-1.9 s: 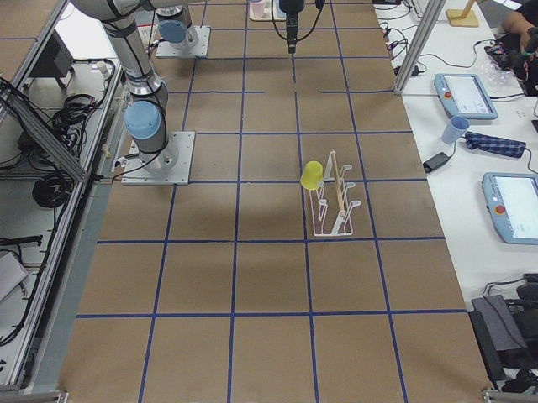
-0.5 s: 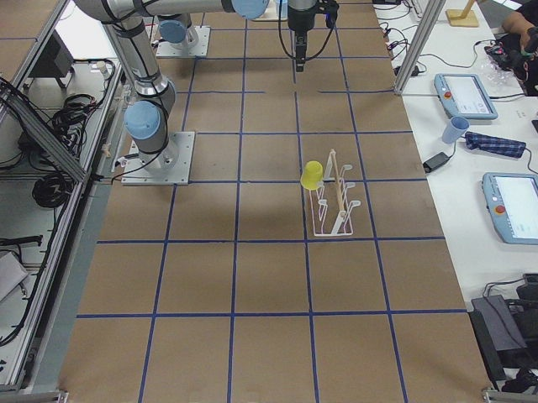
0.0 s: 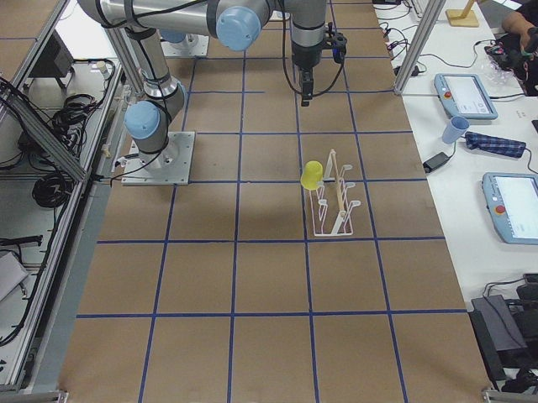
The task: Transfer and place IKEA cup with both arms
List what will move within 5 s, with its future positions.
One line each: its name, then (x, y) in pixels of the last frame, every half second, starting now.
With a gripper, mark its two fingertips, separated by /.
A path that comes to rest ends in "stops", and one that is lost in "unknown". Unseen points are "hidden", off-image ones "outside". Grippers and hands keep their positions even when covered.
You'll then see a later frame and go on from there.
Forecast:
yellow cup: (312, 175) (312, 175) (312, 175) (312, 175) (312, 175) (312, 175) (312, 175) (312, 173) (313, 171) (309, 155) (299, 126)
robot's right gripper: (303, 84)/(306, 105) (311, 114)/(315, 137) (315, 138)/(320, 160) (312, 150)/(317, 172) (310, 155)/(314, 177) (310, 159)/(314, 180) (310, 161)/(314, 180) (311, 164)/(314, 179) (313, 161)/(316, 176) (309, 144)/(312, 159) (296, 115)/(298, 131)

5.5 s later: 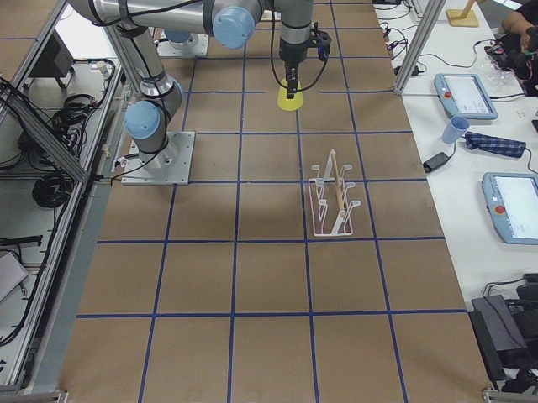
yellow cup: (290, 96) (286, 68) (282, 43) hidden hidden hidden hidden hidden hidden hidden hidden
robot's left gripper: outside outside outside outside outside (280, 2)/outside (278, 1)/outside (280, 0)/outside (279, 1)/outside outside outside
robot's right gripper: (289, 83)/(290, 97) (286, 55)/(286, 69) (280, 29)/(278, 46) outside/(271, 17) outside outside outside outside stops

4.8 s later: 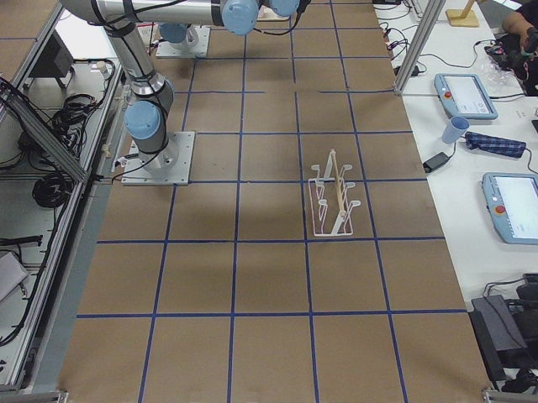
robot's left gripper: outside outside outside outside outside (285, 7)/(285, 6) (285, 3)/(285, 3) outside outside outside outside
robot's right gripper: outside outside outside outside outside/(287, 21) (293, 35)/(286, 59) (293, 50)/(290, 67) (300, 45)/(300, 61) (299, 44)/(300, 60) stops

